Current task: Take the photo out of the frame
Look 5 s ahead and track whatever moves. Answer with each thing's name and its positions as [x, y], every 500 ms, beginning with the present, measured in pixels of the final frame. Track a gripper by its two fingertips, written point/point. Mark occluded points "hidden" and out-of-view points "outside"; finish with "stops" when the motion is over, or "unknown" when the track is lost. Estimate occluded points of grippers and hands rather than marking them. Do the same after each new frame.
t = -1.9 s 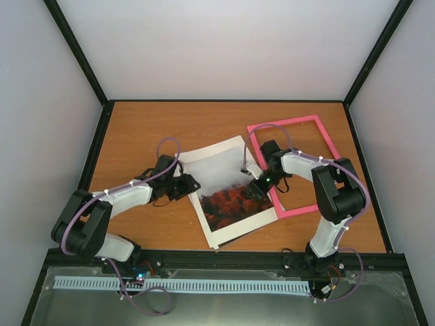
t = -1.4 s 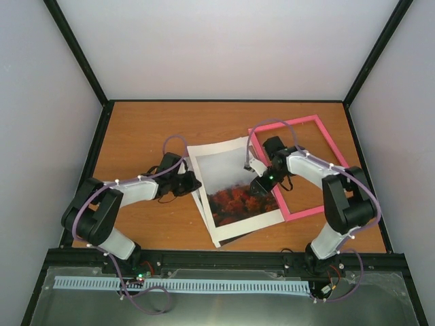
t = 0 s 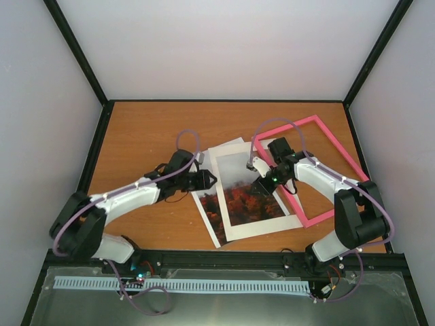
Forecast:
robot's left gripper: [209, 182]/[217, 181] [209, 218]/[220, 222] [199, 238]/[212, 235] [209, 238]/[222, 232] [211, 235]/[223, 231] [212, 239]/[225, 239] [219, 244]/[231, 253] [212, 238]/[222, 248] [210, 235]/[220, 247] [218, 238]/[225, 249] [218, 238]/[222, 246]
robot's right gripper: [250, 193]/[256, 186] [250, 193]/[256, 186] [251, 195]/[257, 188] [251, 196]/[257, 189] [253, 199]/[258, 192] stops

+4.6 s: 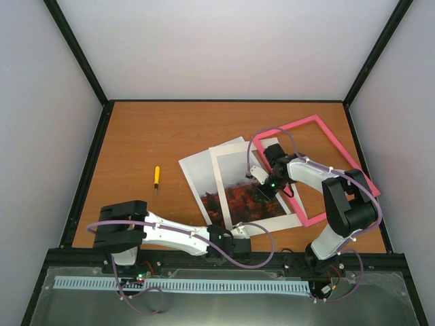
robot's left gripper: [219, 238]/[225, 248] [217, 237]/[222, 246] [216, 238]/[218, 242] [213, 236]/[213, 236] [200, 218]/[214, 231] [184, 219]/[201, 217] [192, 220]/[205, 214] [196, 220]/[206, 214] [197, 222]/[206, 216] [200, 222]/[208, 216] [202, 221]/[210, 215]

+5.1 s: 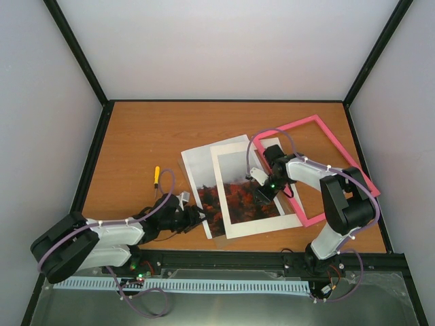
autumn forest photo: [228, 185] [228, 185] [228, 184] [223, 182] [195, 167] [166, 153] [195, 115] [249, 107] [234, 160] [227, 177] [227, 186]
robot's left gripper: [202, 221]/[210, 215] [203, 214]/[209, 209] [204, 216]/[210, 211] [210, 211]/[213, 208] [204, 202]/[204, 202] [176, 166]/[176, 166] [221, 100]/[221, 100] [234, 111]/[234, 111] [213, 181]/[213, 181] [207, 196]/[207, 196] [204, 208]/[204, 208]
robot's right gripper: [254, 204]/[259, 197] [254, 204]/[259, 197] [254, 204]/[259, 197] [254, 204]/[259, 197] [257, 199]/[264, 192] [264, 183]/[274, 176] [282, 163]/[294, 157] [300, 157]/[312, 152] [288, 168]/[297, 163] stops

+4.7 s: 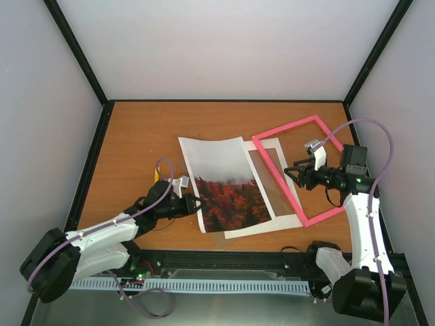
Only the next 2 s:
autumn forest photo: [226, 183] [228, 189] [227, 192] stops
robot's left gripper: [205, 202]/[205, 202] [204, 210]/[204, 210] [197, 215]/[202, 213] [184, 186]/[198, 184] [164, 148]/[191, 149]

